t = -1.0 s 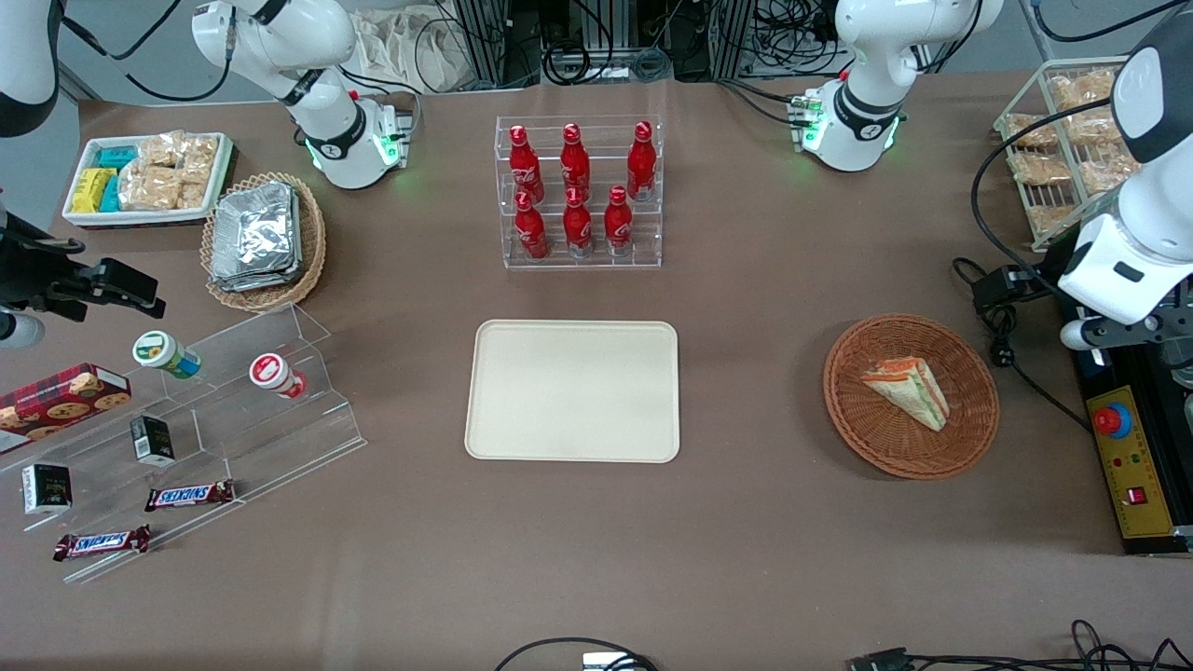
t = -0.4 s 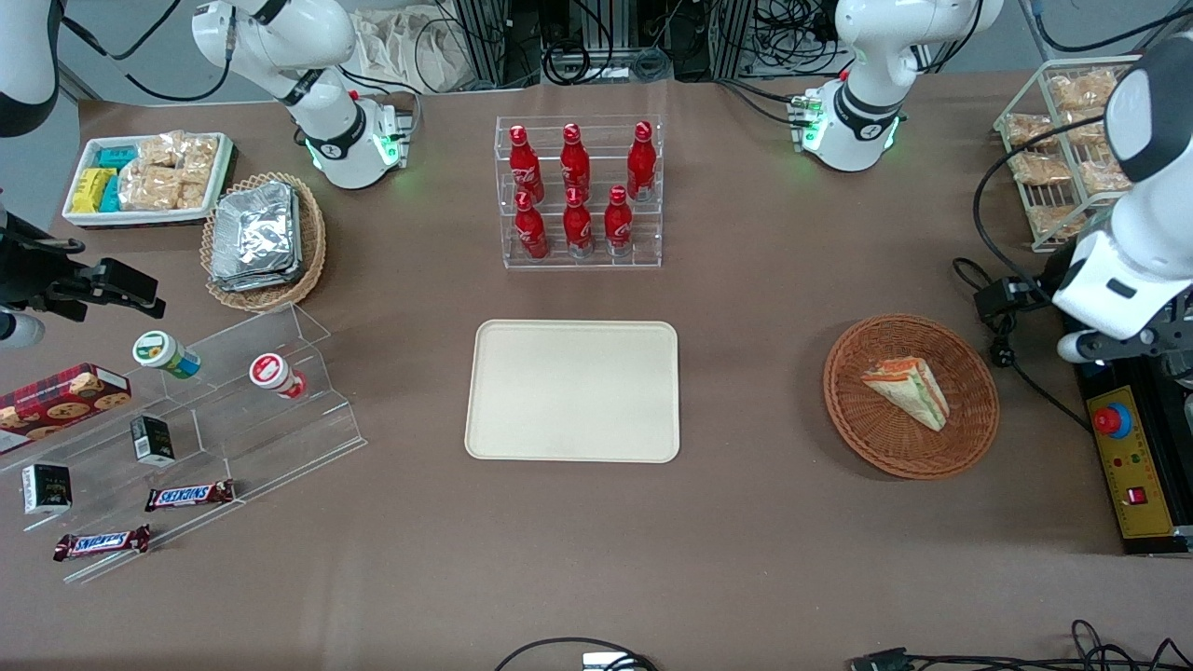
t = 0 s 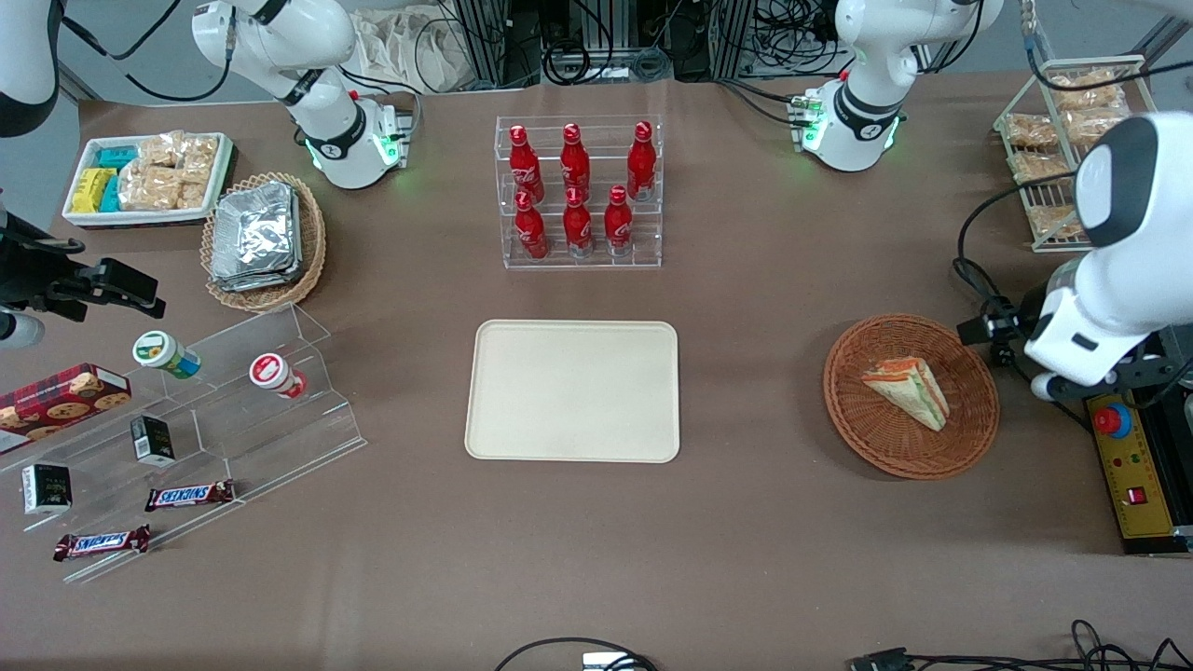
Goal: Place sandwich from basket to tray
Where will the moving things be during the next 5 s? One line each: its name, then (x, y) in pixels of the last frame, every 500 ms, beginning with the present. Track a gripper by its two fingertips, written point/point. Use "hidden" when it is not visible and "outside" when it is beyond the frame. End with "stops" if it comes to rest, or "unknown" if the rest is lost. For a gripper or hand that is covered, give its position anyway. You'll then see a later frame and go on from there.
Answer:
wrapped triangular sandwich: (908, 390) (908, 390) (908, 390) (908, 390) (907, 390) (900, 393) (886, 393) (859, 388) hidden hidden (641, 408)
gripper: (970, 336)/(1039, 322) (942, 385)/(990, 350) (938, 393)/(978, 354) (928, 402)/(962, 364) (907, 405)/(938, 368) (895, 403)/(915, 378) (898, 394)/(910, 382) (825, 385)/(837, 381) (679, 393)/(690, 394) (643, 395)/(653, 396) (634, 389)/(675, 394)

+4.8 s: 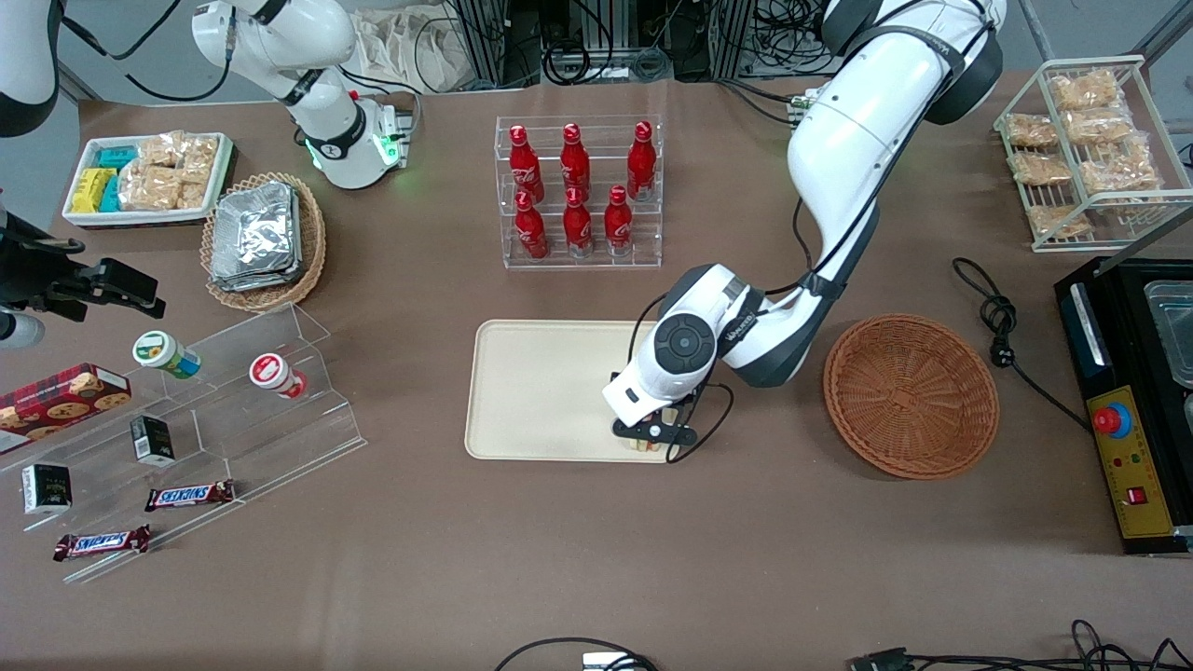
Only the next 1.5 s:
gripper: (636, 396)/(660, 399) (664, 373)/(719, 378) (794, 324)/(856, 330) (987, 303)/(1050, 292)

